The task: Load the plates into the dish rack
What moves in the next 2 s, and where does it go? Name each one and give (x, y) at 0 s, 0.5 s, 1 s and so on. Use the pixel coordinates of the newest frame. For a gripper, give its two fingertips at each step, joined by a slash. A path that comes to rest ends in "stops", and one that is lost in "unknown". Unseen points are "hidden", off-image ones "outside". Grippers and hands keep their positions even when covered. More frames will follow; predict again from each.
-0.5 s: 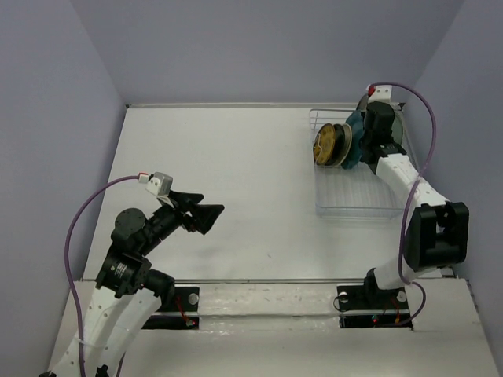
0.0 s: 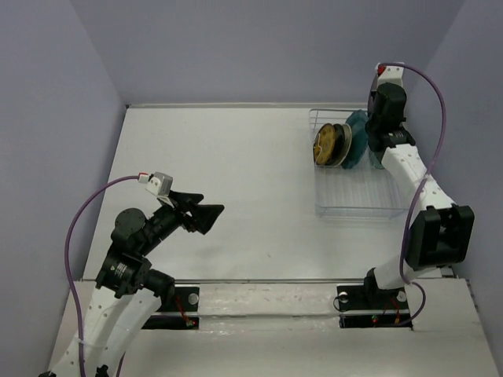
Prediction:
dark gray plate: (376, 108) (367, 132) (368, 134) stops
robot's right gripper: (399, 103)/(399, 103) (386, 125)/(386, 125) (380, 128)/(390, 129) (380, 127)/(397, 132) (366, 121)/(388, 127)

